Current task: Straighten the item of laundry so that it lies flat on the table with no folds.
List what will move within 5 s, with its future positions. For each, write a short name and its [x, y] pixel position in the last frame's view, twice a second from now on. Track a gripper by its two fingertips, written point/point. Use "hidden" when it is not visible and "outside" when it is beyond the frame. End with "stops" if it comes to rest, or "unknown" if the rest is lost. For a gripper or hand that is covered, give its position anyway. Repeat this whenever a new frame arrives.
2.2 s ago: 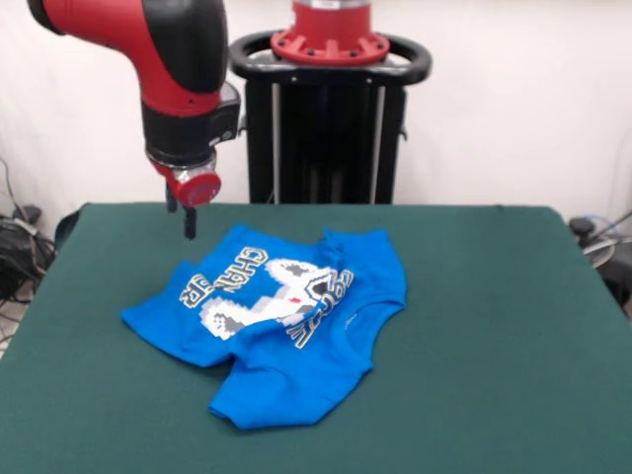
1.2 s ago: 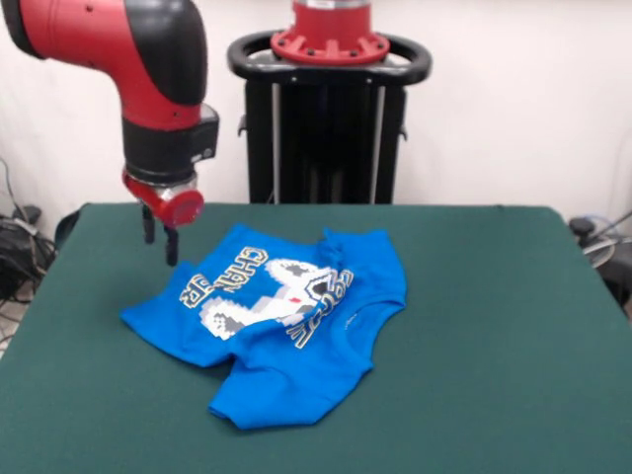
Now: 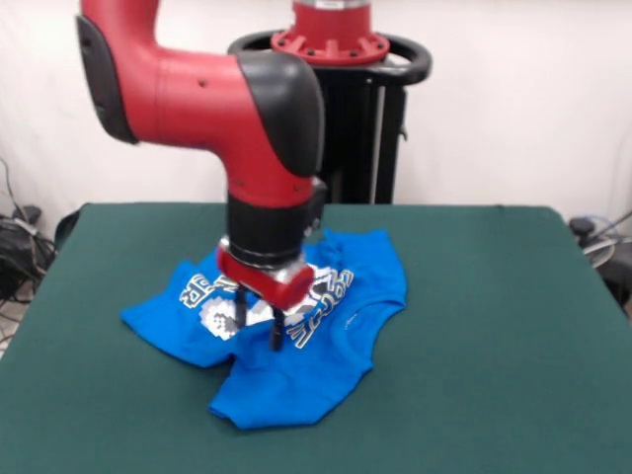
gripper: [284, 348]/[259, 333] [291, 357]/[266, 343] [291, 357]/[267, 342] [281, 321]/[258, 304] [230, 288]/[209, 269] [273, 311]/[249, 292] [342, 335]/[313, 317] [360, 364]/[333, 345] [357, 370]/[331, 351] [357, 372]/[331, 353] [361, 376]/[338, 357]

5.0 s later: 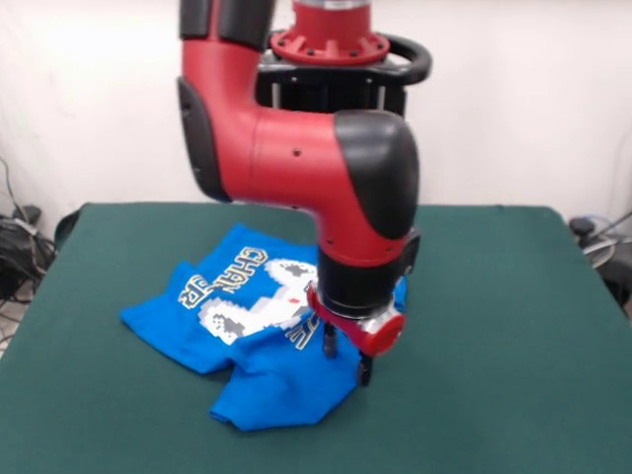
blue printed T-shirt: [278, 323] [281, 322] [305, 319] [354, 319] [389, 321] [402, 325] [389, 326] [375, 329] [368, 331] stops
gripper: [359, 376]/[335, 357] [368, 375]/[346, 357] [426, 367]/[403, 352] [495, 351]/[468, 338] [544, 344]/[515, 331] [551, 337]/[525, 327] [485, 336]/[485, 336] [434, 328]/[434, 328] [421, 321]/[421, 321] [409, 319]/[409, 319] [417, 322]/[417, 322]

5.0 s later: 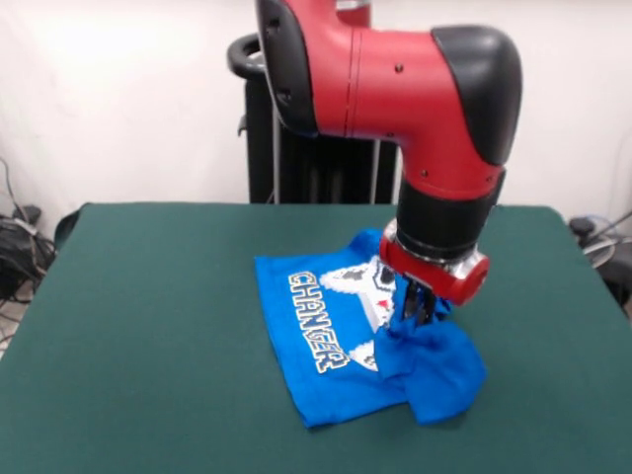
blue printed T-shirt: [366, 332] [364, 333] [364, 333] [364, 333] [364, 333] [365, 333] [368, 332] [372, 330] [375, 330] [377, 329] [383, 328]
gripper: [417, 323]/[417, 323] [415, 364]/[415, 364] [414, 362]/[414, 362] [415, 362]/[415, 362] [414, 362]/[414, 362] [415, 362]/[415, 362] [418, 359]/[418, 359] [435, 351]/[435, 351] [441, 339]/[441, 339] [446, 340]/[446, 340] [470, 338]/[470, 338]

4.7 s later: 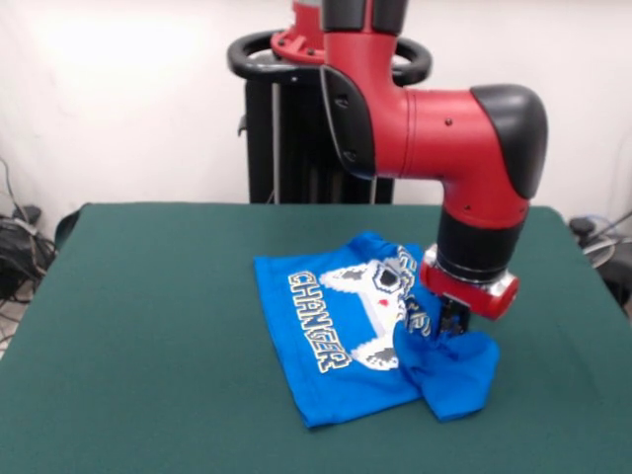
blue printed T-shirt: [378, 329] [386, 328] [396, 327] [400, 327] [414, 329] [432, 332] [441, 333] stops
gripper: [452, 339]/[452, 339] [480, 337]/[480, 337] [509, 332]/[509, 332] [516, 333]/[516, 333] [537, 333]/[537, 333] [571, 332]/[571, 332] [592, 341]/[564, 327] [590, 341]/[559, 325] [577, 324]/[547, 308] [595, 286]/[564, 270] [610, 270]/[575, 254]

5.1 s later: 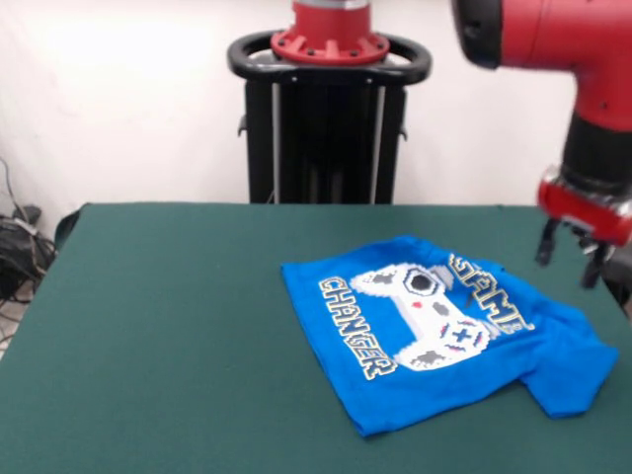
gripper: [584, 281]/[551, 265] [484, 309]/[458, 290] [380, 318]/[360, 297] [262, 292]/[248, 270] [220, 276]/[208, 255] [259, 278]/[243, 259] [291, 279]/[272, 261] [304, 283]/[284, 266] [316, 292]/[295, 276] [341, 288]/[319, 273] [373, 279]/[350, 265]

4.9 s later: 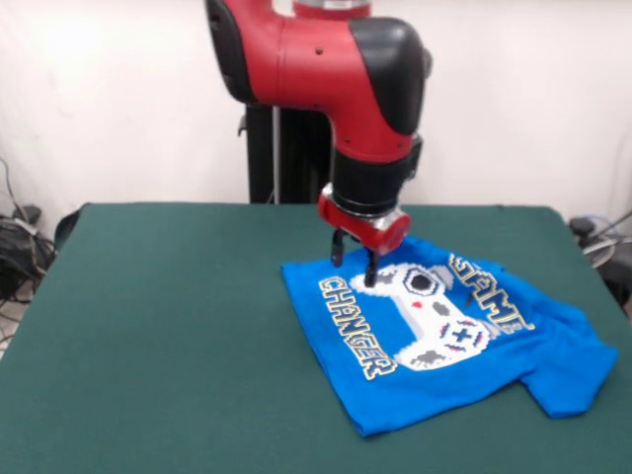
blue printed T-shirt: [440, 332] [440, 332] [438, 331] [436, 331] [418, 329] [361, 327] [313, 324] [299, 323] stops
gripper: [370, 279]/[347, 265] [384, 276]/[361, 263] [369, 274]/[346, 260] [365, 276]/[342, 261] [328, 283]/[305, 268] [261, 293]/[239, 277] [208, 286]/[188, 269] [211, 287]/[191, 271] [230, 290]/[212, 275] [249, 287]/[230, 272] [264, 276]/[244, 262]

